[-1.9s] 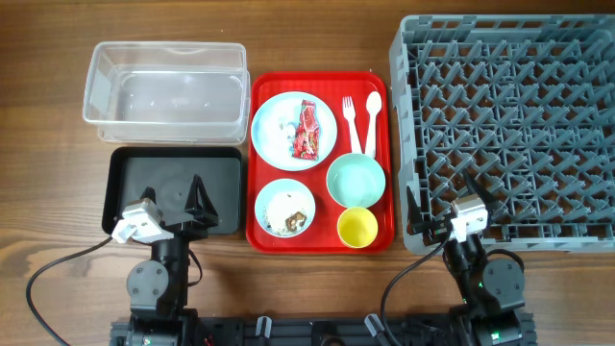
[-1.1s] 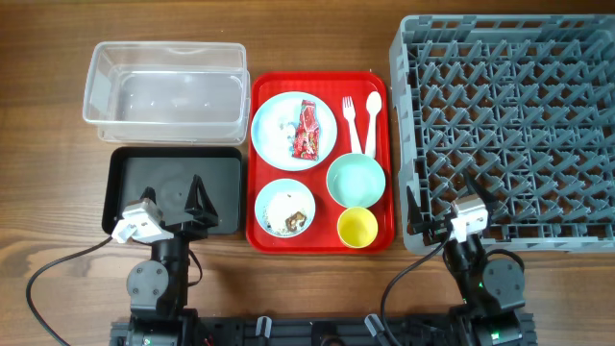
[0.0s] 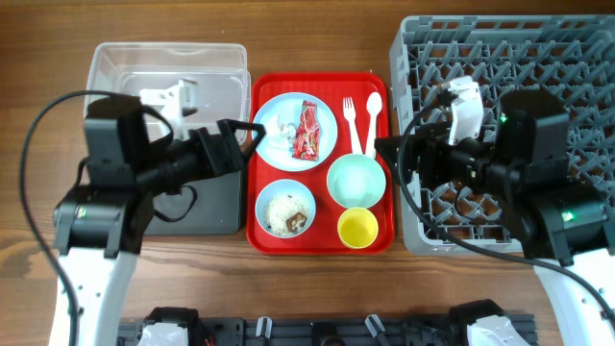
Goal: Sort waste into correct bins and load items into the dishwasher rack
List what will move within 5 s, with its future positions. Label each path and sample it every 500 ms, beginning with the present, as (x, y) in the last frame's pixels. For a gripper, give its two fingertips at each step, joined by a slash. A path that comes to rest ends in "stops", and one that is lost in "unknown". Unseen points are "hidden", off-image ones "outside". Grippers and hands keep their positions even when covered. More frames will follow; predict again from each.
yellow cup: (357, 228) (357, 228) (344, 201) (331, 174) (328, 155) (369, 169) (411, 183) (436, 189) stops
robot's left gripper: (228, 139)/(264, 131) (315, 216)/(348, 227) (332, 224)/(332, 224) (299, 140)/(299, 140) (302, 149)/(302, 149) (299, 142)/(305, 143) (297, 140)/(306, 141) (296, 148)/(320, 148) (297, 199)/(313, 202) (294, 206)/(309, 208) (315, 217)/(326, 220)
robot's right gripper: (377, 142)/(421, 130) (433, 143)/(483, 160) (437, 143)/(488, 161) (366, 162)/(396, 135) (333, 172)/(337, 145) (381, 166)/(401, 148) (457, 170)/(488, 182) (433, 130)/(484, 146) (454, 127)/(509, 140) (448, 127)/(502, 142) (448, 127)/(502, 142)

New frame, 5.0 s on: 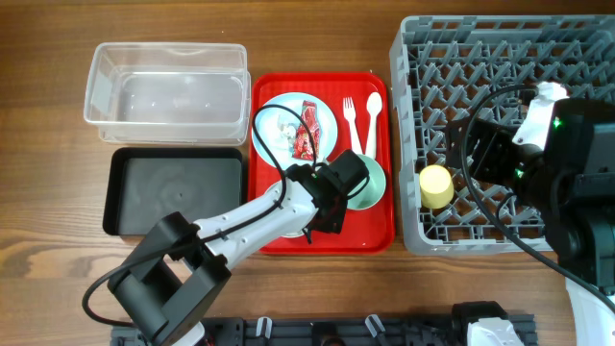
light blue bowl: (291, 209) (283, 208) (246, 186) (209, 164) (225, 169) (254, 180) (269, 190) (283, 200) stops
red wrapper: (306, 131) (306, 131) (306, 131) (306, 131) (306, 131) (306, 131) (306, 131) (306, 131) (293, 132) (285, 133) (285, 133)
crumpled white napkin: (282, 132) (282, 132) (282, 132) (282, 132) (282, 132) (282, 132) hidden hidden hidden hidden (187, 111)
robot's left gripper: (315, 217)/(326, 220) (307, 212)/(307, 212) (225, 156)/(225, 156) (201, 154)/(201, 154) (199, 152)/(199, 152) (270, 163)/(270, 163) (297, 200)/(312, 200) (269, 121)/(306, 118) (280, 127)/(280, 127) (178, 80)/(218, 68) (280, 108)/(318, 116)

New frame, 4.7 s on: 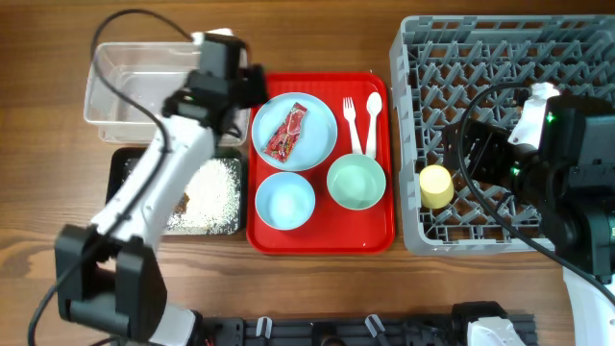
red wrapper: (285, 133) (285, 133) hidden (213, 105) stops
robot's left gripper: (214, 86)/(259, 79) (281, 129)/(311, 136) (273, 89)/(273, 89) (179, 90)/(224, 77) (151, 112)/(208, 101) (151, 111)/(209, 102) (152, 112)/(209, 102) (152, 112)/(209, 102) (152, 112)/(209, 102) (117, 95)/(182, 91) (141, 167)/(198, 169)
robot's right gripper: (445, 132)/(498, 147) (444, 135)/(498, 150) (444, 135)/(498, 150) (444, 136)/(498, 151) (439, 152)/(496, 150) (438, 150)/(497, 141) (442, 177)/(507, 153) (439, 180)/(503, 155) (427, 219)/(481, 198) (425, 231)/(478, 210) (425, 231)/(477, 210)

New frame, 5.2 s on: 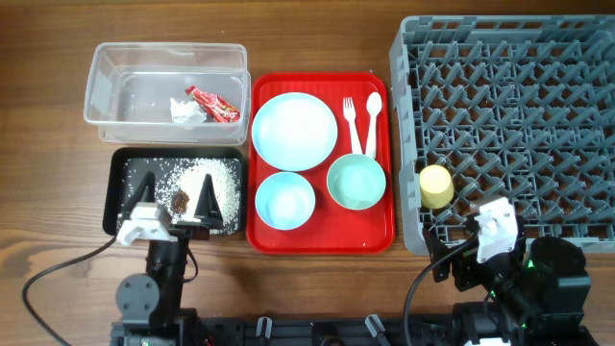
light blue bowl: (285, 201) (285, 201) (285, 201) (285, 201) (285, 201) (285, 201) (293, 211) (353, 162) (506, 87) (546, 101) (516, 99)
robot's left gripper: (152, 172)/(206, 175) (165, 183)/(214, 184) stops
robot's right gripper: (425, 231)/(477, 210) (425, 231)/(477, 210) (421, 207)/(474, 183) (363, 195)/(399, 182) (298, 199)/(331, 180) (299, 190)/(315, 179) (313, 195)/(314, 194) (341, 142)/(341, 142) (563, 101)/(563, 101) (561, 103)/(562, 103) (522, 101)/(522, 101)

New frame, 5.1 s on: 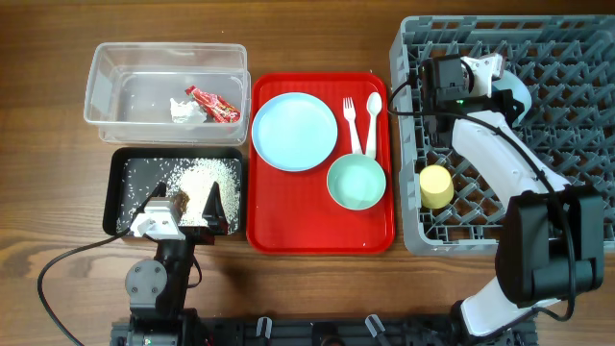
light blue bowl: (508, 98) (493, 113) (473, 128) (473, 128) hidden hidden (473, 128) stops
green bowl: (356, 181) (356, 181) (356, 181) (356, 181) (429, 135) (522, 77) (607, 86) (582, 97) (557, 108) (532, 118) (532, 118)
robot's right gripper: (521, 106)/(521, 106) (482, 124)/(507, 122) (383, 139)/(411, 134) (366, 158)/(387, 153) (372, 160)/(372, 160) (548, 89)/(549, 89) outside (608, 125)/(608, 125) (555, 105)/(563, 105) (416, 90)/(438, 84) (317, 137)/(338, 136)

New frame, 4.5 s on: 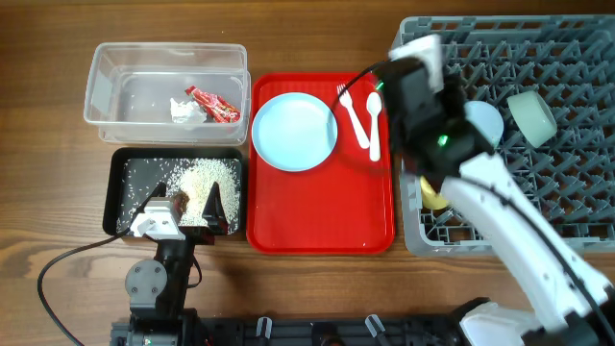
light blue plate: (294, 132) (294, 132) (296, 136) (354, 110) (458, 58) (475, 56) (470, 57) (464, 60) stops
robot's right gripper: (416, 90)/(438, 84) (317, 137)/(338, 136) (329, 150)/(329, 150) (378, 104)/(378, 104) (536, 68)/(536, 68) (515, 29)/(516, 29) (471, 42)/(513, 27) (318, 133)/(361, 107) (332, 111)/(360, 99) (345, 125)/(346, 125) (366, 88)/(367, 87)

